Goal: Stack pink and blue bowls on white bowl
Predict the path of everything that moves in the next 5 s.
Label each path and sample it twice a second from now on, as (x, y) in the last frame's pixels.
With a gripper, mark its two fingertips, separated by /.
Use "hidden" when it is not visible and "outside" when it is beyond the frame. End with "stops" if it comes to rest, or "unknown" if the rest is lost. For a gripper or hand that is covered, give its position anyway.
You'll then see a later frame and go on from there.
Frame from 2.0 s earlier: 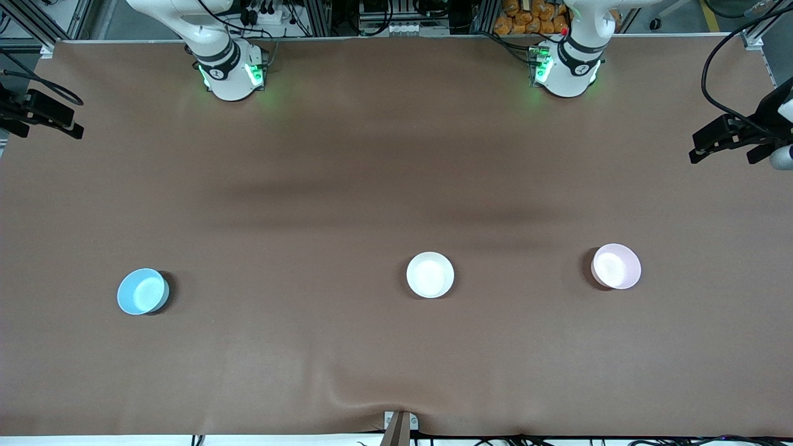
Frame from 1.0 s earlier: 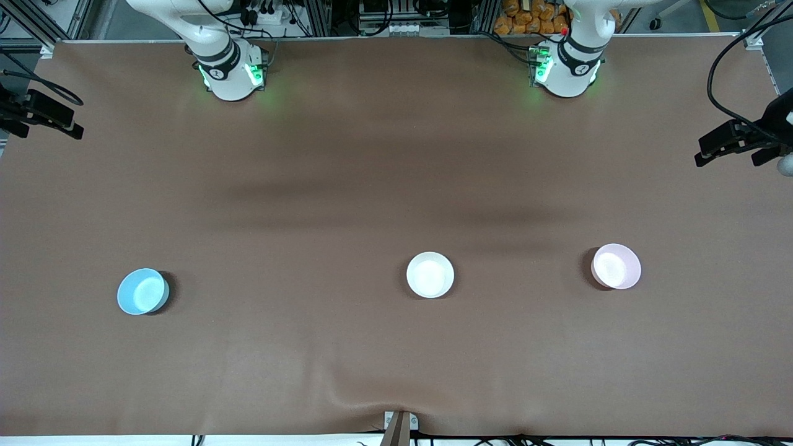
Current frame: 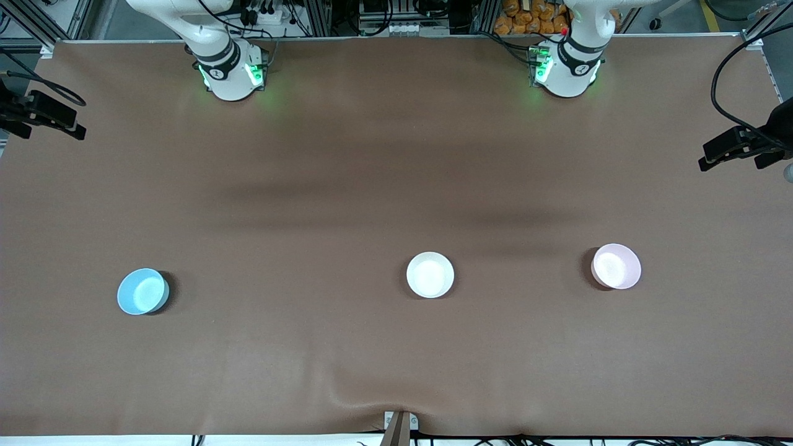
pink bowl: (616, 266) (616, 266) (616, 266) (616, 266) (616, 266) (616, 266) (616, 266) (615, 266) (614, 265) (585, 266) (518, 268)
robot's left gripper: (703, 167)/(754, 164) (700, 166)/(751, 162) (698, 165)/(748, 161) (691, 171)/(740, 167) (681, 215)/(721, 208) (644, 255)/(678, 248) (639, 258)/(668, 251) (630, 258)/(651, 253) (630, 262)/(631, 261) (605, 265)/(606, 265) (534, 265)/(535, 265)

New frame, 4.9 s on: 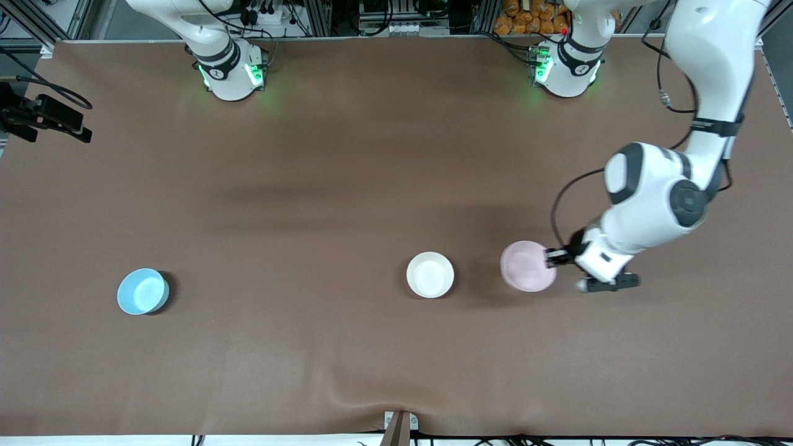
pink bowl: (528, 266) (458, 276) (433, 275) stops
robot's left gripper: (545, 264)/(546, 264) (477, 273)/(478, 273) (454, 271)/(455, 271) (435, 268)/(452, 264) (484, 270)/(519, 258) (622, 231)/(663, 213) (706, 185)/(752, 167) (700, 184)/(745, 167) (702, 183)/(748, 168) (694, 177)/(741, 165) (695, 175)/(742, 162)
robot's right gripper: (38, 137)/(88, 138) (39, 139)/(89, 139) (41, 140)/(90, 140) (60, 155)/(108, 155) (70, 206)/(113, 210) (95, 249)/(130, 256) (121, 267)/(151, 275) (129, 277)/(159, 282) (101, 295)/(134, 290) (104, 302)/(136, 298) (127, 292)/(134, 291)

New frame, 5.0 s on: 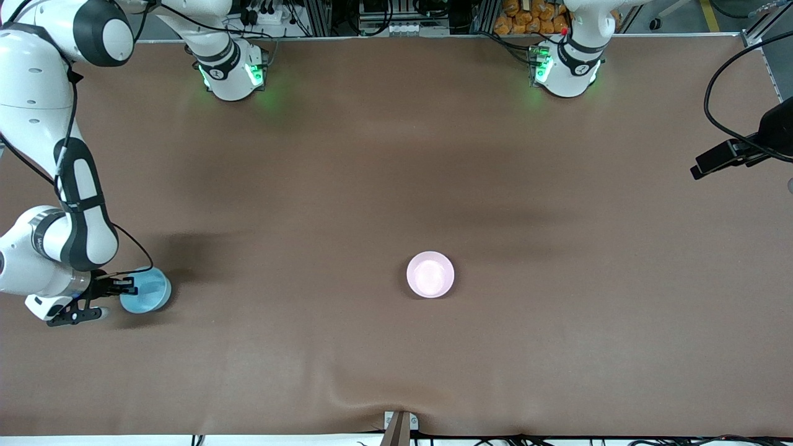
blue bowl: (145, 290) (163, 291) (181, 292) (238, 282) (351, 264) (416, 265) (426, 259) (425, 266) (427, 269) stops
robot's right gripper: (128, 292)/(134, 291) (125, 293)/(127, 292) (128, 308)/(130, 307) (217, 293)/(218, 293) (347, 263)/(349, 263) (401, 265)/(402, 265) (405, 261)/(406, 262) (409, 265)/(410, 266) (410, 267)/(411, 267) (402, 268)/(417, 269) (390, 271)/(422, 274)

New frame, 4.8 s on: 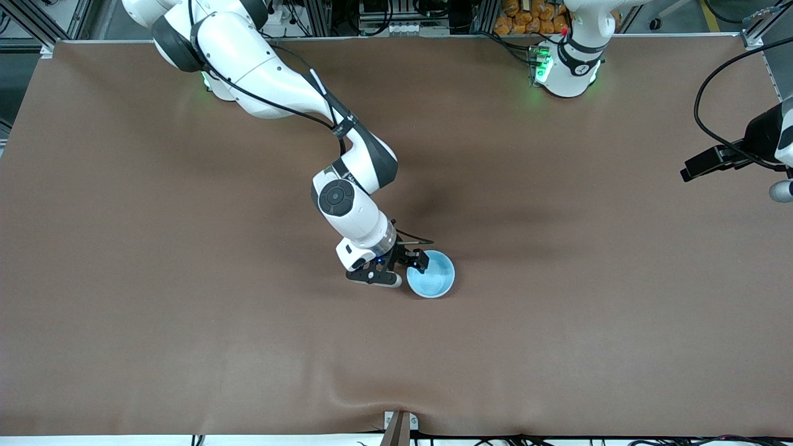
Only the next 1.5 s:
robot's left gripper: (685, 177)/(731, 165) (686, 177)/(731, 165) (683, 173)/(730, 162) (664, 169)/(713, 162)
robot's right gripper: (394, 268)/(422, 270) (375, 271)/(408, 275) (263, 250)/(301, 255) (98, 202)/(143, 203)

